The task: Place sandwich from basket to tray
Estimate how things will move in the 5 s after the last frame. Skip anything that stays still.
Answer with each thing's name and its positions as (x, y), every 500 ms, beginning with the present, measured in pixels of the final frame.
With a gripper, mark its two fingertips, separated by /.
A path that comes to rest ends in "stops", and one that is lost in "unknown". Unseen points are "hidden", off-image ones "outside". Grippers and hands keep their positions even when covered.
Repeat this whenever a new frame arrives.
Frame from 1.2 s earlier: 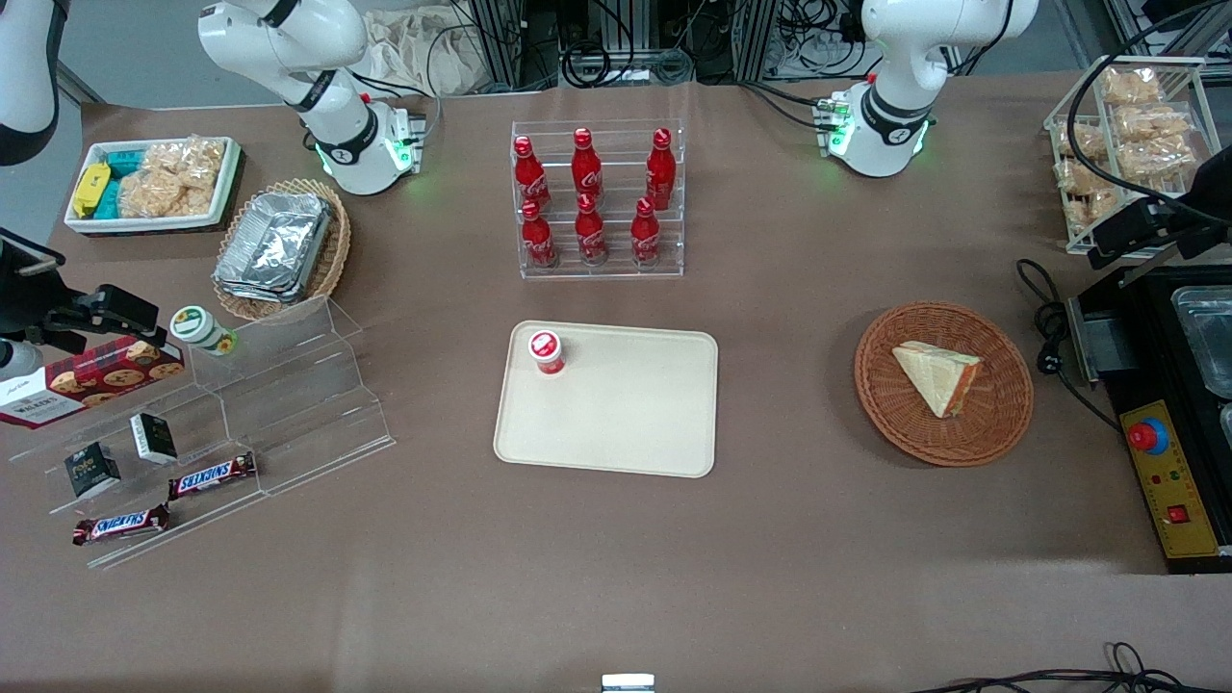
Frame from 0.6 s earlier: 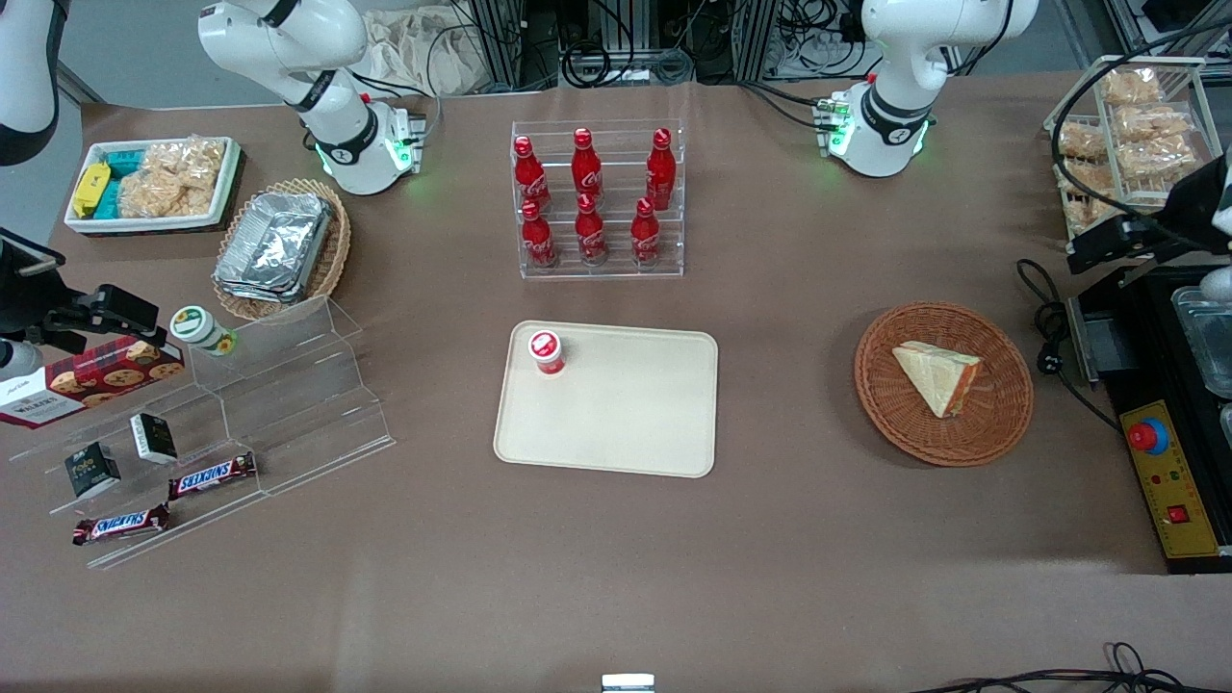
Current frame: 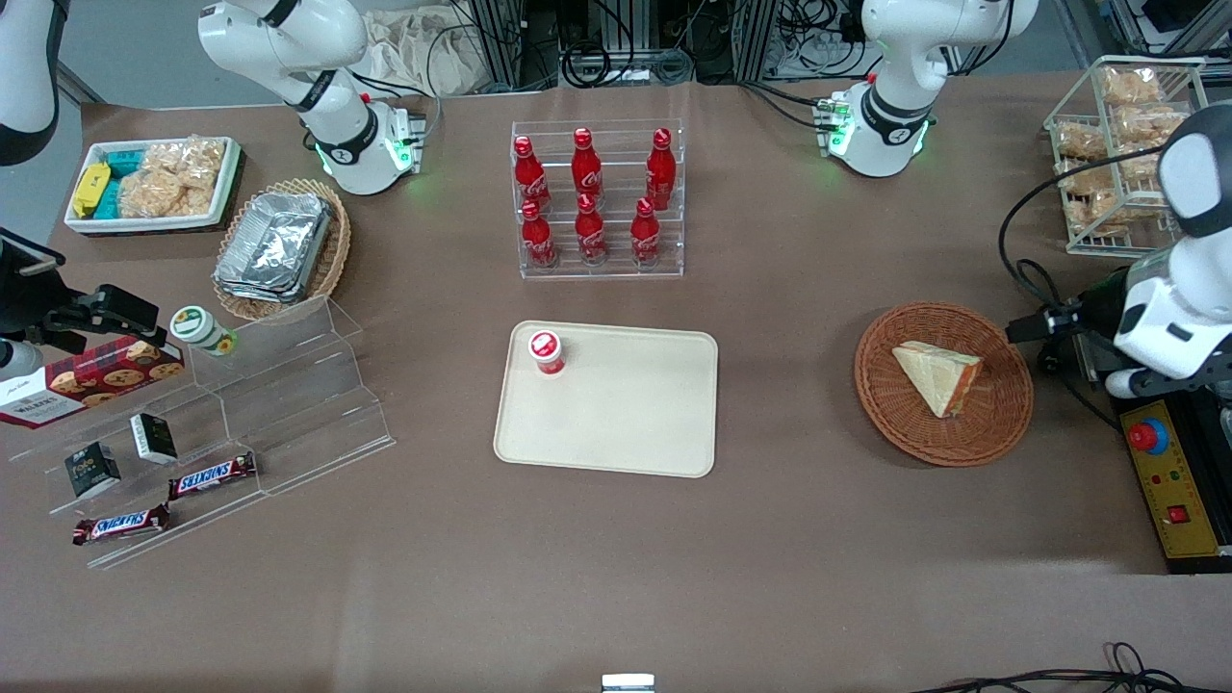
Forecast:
triangular sandwich: (937, 375) (937, 375) (937, 375) (937, 375) (953, 384) (996, 352) (940, 294) (818, 250) hidden hidden hidden
gripper: (1013, 342)/(1075, 329) (971, 368)/(1024, 353) (949, 383)/(999, 368) (935, 384)/(978, 370) (957, 395)/(971, 389) (1016, 369)/(1026, 365) (995, 266)/(1006, 262) (802, 249)/(813, 247) (711, 333)/(721, 331) (687, 389)/(696, 388) (667, 417)/(704, 406)

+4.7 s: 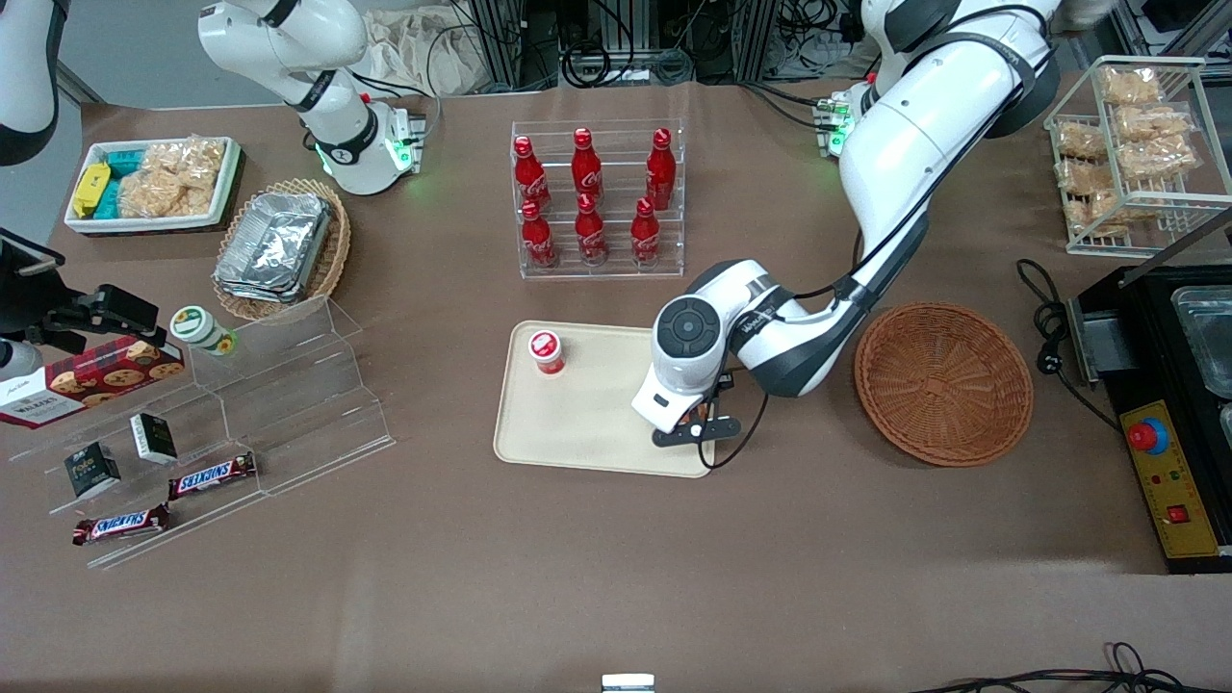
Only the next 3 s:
gripper: (681, 404)/(697, 401) (668, 421)/(720, 399) (764, 402)/(821, 366) (911, 373)/(979, 347) (1032, 321)/(1109, 306) (1050, 279)/(1127, 266) (1054, 272)/(1132, 260)

